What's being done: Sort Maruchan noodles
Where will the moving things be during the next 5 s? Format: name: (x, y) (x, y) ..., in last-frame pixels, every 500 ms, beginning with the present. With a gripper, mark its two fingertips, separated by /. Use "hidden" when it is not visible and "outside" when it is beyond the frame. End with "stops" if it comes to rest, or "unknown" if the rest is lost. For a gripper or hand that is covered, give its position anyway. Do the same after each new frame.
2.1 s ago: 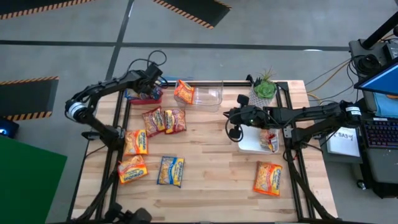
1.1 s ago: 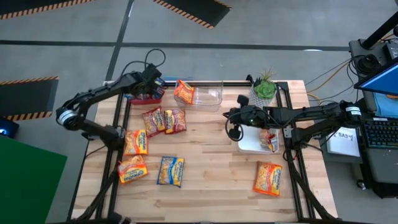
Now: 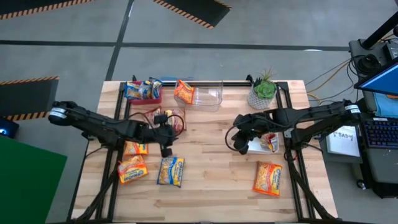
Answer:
red noodle packet: (175, 121) (175, 121) (181, 127) (190, 136) (190, 136) (188, 136) (188, 137) (188, 136) (187, 137) stops
robot's left gripper: (177, 133)/(178, 137) (178, 121)/(179, 123) (185, 127)/(186, 129) (196, 145)/(196, 147) (187, 147)/(187, 149) (181, 146)/(181, 147) (181, 145)/(181, 146) stops
robot's right gripper: (232, 139)/(232, 139) (232, 141)/(232, 141) (232, 140)/(232, 140) (229, 140)/(229, 140) (219, 140)/(219, 140) (208, 131)/(211, 126) (198, 130)/(205, 121) (195, 128)/(202, 120) (194, 129)/(201, 121) (186, 140)/(190, 133) (186, 139)/(188, 135)

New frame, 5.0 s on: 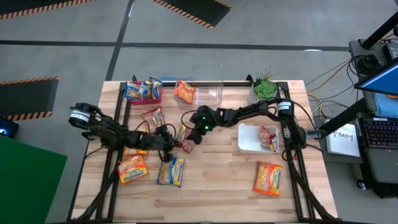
red noodle packet: (187, 139) (187, 139) (201, 135) (226, 133) (252, 132) (263, 132) (261, 136) (257, 138) (253, 138) stops
robot's left gripper: (179, 142)/(179, 144) (179, 142)/(180, 143) (181, 137)/(181, 138) (181, 128)/(181, 129) (180, 114)/(181, 116) stops
robot's right gripper: (186, 139)/(188, 135) (188, 137)/(188, 137) (200, 126)/(200, 126) (222, 127)/(222, 127) (259, 126)/(260, 126) (266, 123)/(266, 123) (259, 130)/(259, 130) (254, 133)/(254, 133) (239, 141)/(241, 140) stops

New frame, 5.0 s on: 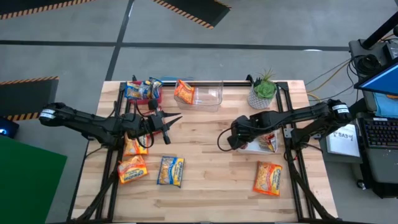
robot's left gripper: (181, 114)/(181, 115) (181, 114)/(182, 116) (181, 117)/(181, 119) (177, 126)/(177, 127) (166, 128)/(167, 130) (161, 127)/(166, 132) (160, 125)/(166, 132) (160, 125)/(167, 132) (159, 125)/(166, 132) (158, 123)/(164, 129) (162, 127)/(162, 128)
robot's right gripper: (239, 141)/(240, 140) (231, 140)/(238, 135) (225, 132)/(229, 124) (219, 137)/(221, 128) stops

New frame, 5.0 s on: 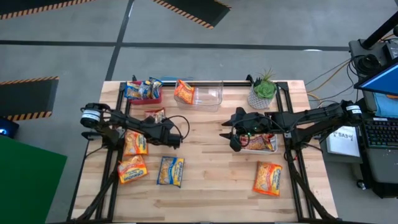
red noodle packet: (155, 122) (176, 131) (192, 138) (194, 139) (195, 140) (197, 140) (207, 139) (227, 135) (254, 134) (252, 135) (250, 136)
robot's left gripper: (162, 127)/(162, 128) (175, 133)/(175, 133) (190, 144)/(190, 144) (192, 145)/(192, 145) (194, 145)/(194, 145) (192, 140)/(192, 144) (182, 119)/(183, 125) (178, 117)/(180, 122) stops
robot's right gripper: (220, 134)/(221, 126) (219, 135)/(221, 126) (208, 147)/(208, 136) (197, 148)/(197, 139) (196, 145)/(196, 139) (199, 142)/(199, 142) (211, 137)/(211, 137) (228, 135)/(228, 135) (256, 130)/(256, 130) (251, 130)/(251, 130) (250, 133)/(250, 133)

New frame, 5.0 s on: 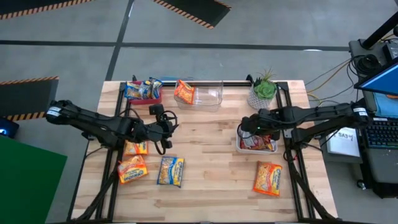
robot's left gripper: (177, 118)/(178, 123) (177, 118)/(178, 123) (177, 118)/(178, 123) (177, 118)/(178, 123) (177, 118)/(178, 123) (177, 118)/(178, 123) (177, 118)/(178, 123) (179, 125)/(180, 131) (175, 147)/(176, 152) (167, 163)/(169, 168) (159, 168)/(166, 173)
robot's right gripper: (250, 133)/(250, 133) (249, 135)/(252, 135) (247, 128)/(251, 129) (246, 129)/(246, 129) (242, 132)/(242, 132) (240, 132)/(244, 130) (236, 126)/(240, 124) (218, 120)/(219, 116) (212, 132)/(212, 128) (215, 133)/(215, 130) (221, 132)/(221, 130)

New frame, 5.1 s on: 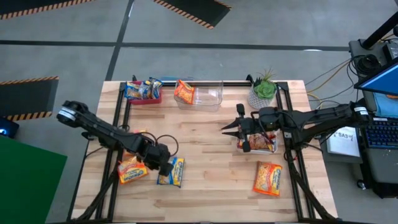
orange noodle packet: (136, 142) (136, 142) (136, 142) (136, 142) (137, 142) (140, 141) (142, 141) (162, 141) (168, 137) (182, 138) (183, 138)
robot's left gripper: (159, 169)/(166, 174) (157, 173)/(165, 177) (144, 161)/(153, 166) (149, 158)/(157, 163) (148, 145)/(157, 150) (137, 142)/(146, 147) (157, 145)/(163, 149) (177, 140)/(180, 147) (160, 136)/(163, 143) (187, 136)/(189, 143) (180, 137)/(181, 142)

